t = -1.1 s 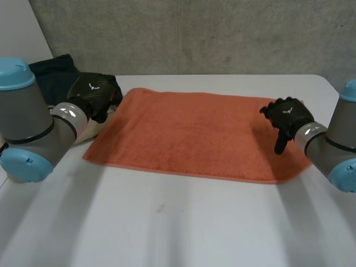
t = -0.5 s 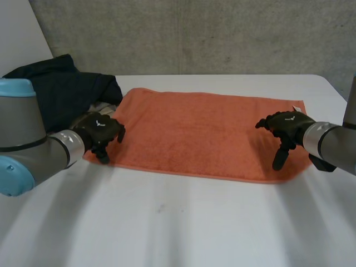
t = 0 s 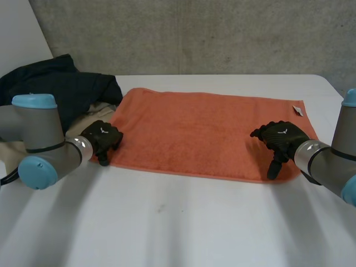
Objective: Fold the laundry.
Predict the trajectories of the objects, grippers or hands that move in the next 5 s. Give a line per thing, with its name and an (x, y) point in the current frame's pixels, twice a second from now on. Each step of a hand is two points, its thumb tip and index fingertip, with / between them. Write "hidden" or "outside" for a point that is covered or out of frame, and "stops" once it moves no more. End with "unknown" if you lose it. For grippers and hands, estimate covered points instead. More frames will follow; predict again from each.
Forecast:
orange towel: (204, 133) (204, 133) (204, 133) (206, 133) (212, 133) (208, 142) (207, 121) (200, 41) (200, 119) (200, 126) (200, 132)
left robot hand: (104, 164)/(115, 149) (103, 160)/(116, 143) (101, 162)/(115, 144) (104, 146)/(112, 134) (103, 125)/(110, 115) (94, 156)/(103, 146) (97, 116)/(104, 106) (83, 44)/(85, 32) (102, 132)/(107, 122) (98, 134)/(103, 124) (93, 136)/(98, 127)
right robot hand: (271, 177)/(251, 136) (269, 180)/(249, 138) (270, 180)/(249, 139) (273, 180)/(255, 144) (281, 179)/(267, 156) (309, 165)/(296, 153) (314, 110)/(302, 98) (320, 49)/(313, 35) (298, 148)/(293, 137) (301, 155)/(294, 138) (303, 161)/(295, 139)

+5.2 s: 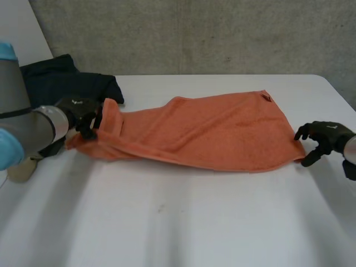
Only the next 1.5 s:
orange towel: (200, 135) (202, 144) (205, 150) (208, 151)
left robot hand: (91, 137)/(96, 127) (89, 171)/(97, 160) (94, 177)/(103, 163) (109, 144)/(117, 120)
right robot hand: (304, 164)/(296, 139) (329, 168)/(321, 153) (336, 161)/(327, 148) (317, 135)/(305, 113)

